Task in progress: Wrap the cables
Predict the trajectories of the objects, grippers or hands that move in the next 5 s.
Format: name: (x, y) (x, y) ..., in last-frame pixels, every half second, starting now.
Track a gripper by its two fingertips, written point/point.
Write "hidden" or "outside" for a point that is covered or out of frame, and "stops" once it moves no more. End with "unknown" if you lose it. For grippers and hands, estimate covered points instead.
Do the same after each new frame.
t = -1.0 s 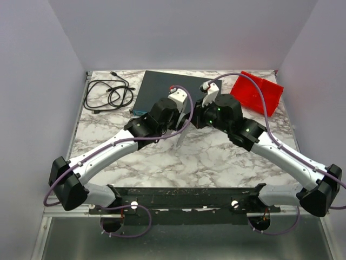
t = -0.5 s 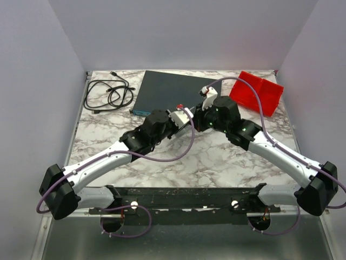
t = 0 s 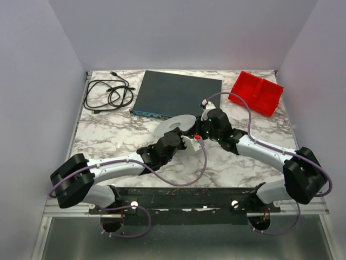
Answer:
translucent white cable spool: (176, 130) (174, 135) (171, 140) (170, 141) stops
robot's left gripper: (178, 128)/(178, 128) (180, 137)/(180, 137) (179, 146)/(180, 146) (178, 150)/(179, 150) (178, 150)/(178, 151) (178, 150)/(178, 151) (178, 151)/(178, 152) stops
robot's right gripper: (189, 133)/(189, 133) (189, 140)/(189, 140) (186, 144)/(186, 144) (185, 145)/(186, 145) (184, 145)/(186, 145) (185, 145)/(186, 145) (185, 146)/(186, 146) (185, 146)/(186, 146) (185, 145)/(187, 145) (185, 145)/(187, 145) (189, 142)/(190, 142)

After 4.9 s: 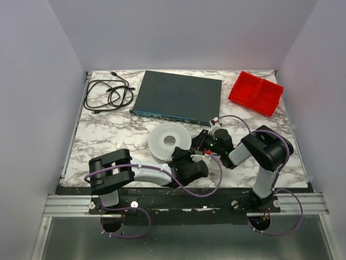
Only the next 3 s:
translucent white cable spool: (170, 142) (170, 143) (172, 146) (173, 149) stops
robot's left gripper: (178, 152)/(179, 154) (177, 152)/(179, 154) (179, 153)/(183, 159) (182, 154)/(191, 167) (184, 155)/(194, 172) (177, 131)/(193, 144) (151, 119)/(171, 121)
robot's right gripper: (188, 143)/(189, 143) (192, 140)/(193, 141) (195, 144)/(197, 144) (197, 146)/(199, 146) (196, 142)/(200, 143) (197, 128)/(208, 132) (200, 109)/(215, 114)

